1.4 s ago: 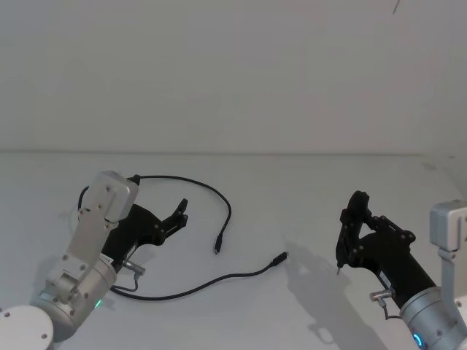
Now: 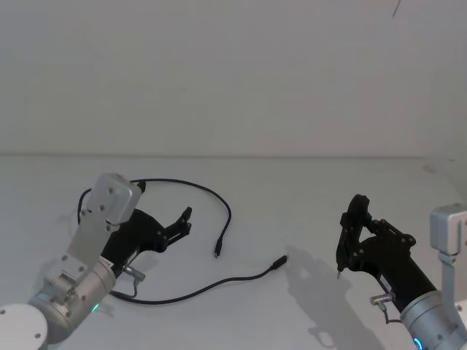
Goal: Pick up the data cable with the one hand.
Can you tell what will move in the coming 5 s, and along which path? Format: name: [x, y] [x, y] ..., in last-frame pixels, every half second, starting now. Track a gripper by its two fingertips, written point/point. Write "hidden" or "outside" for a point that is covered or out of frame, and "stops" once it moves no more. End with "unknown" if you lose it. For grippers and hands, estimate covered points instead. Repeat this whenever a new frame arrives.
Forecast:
black test pen: [351, 231] [351, 231] [351, 231] [351, 231] [351, 231] [351, 231] [351, 231] [352, 228] [355, 210] [355, 196] [354, 184]
left gripper: [143, 182]/[190, 209] [162, 197]/[201, 228] [184, 221]/[216, 256] [196, 236]/[226, 270] [207, 247]/[236, 280] [217, 259]/[245, 289] [225, 268]/[240, 285] [232, 274]/[237, 281] [234, 272]/[238, 278] stops
right gripper: [344, 218]/[362, 213] [344, 218]/[362, 213] [344, 218]/[362, 213] [344, 218]/[362, 213] [344, 218]/[362, 213] [344, 218]/[362, 213] [344, 218]/[362, 213] [345, 214]/[363, 209] [348, 196]/[366, 192] [349, 181]/[367, 177] [349, 167]/[366, 164]

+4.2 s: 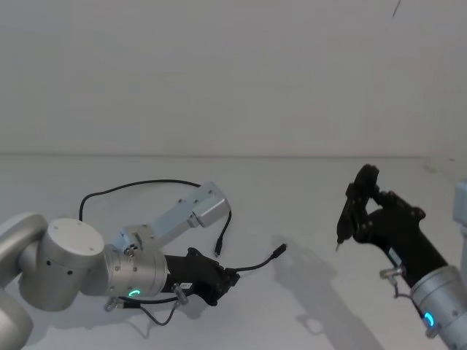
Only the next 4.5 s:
black test pen: [356, 203] [355, 191] [353, 179] [346, 180] [335, 191] [329, 198] [327, 202] [325, 203] stops
right gripper: [350, 189]/[368, 184] [349, 175]/[367, 172] [349, 162]/[366, 159] [341, 161]/[358, 159] [330, 173]/[347, 171] [325, 180]/[341, 177] [322, 183]/[339, 181] [320, 185]/[337, 183] stops

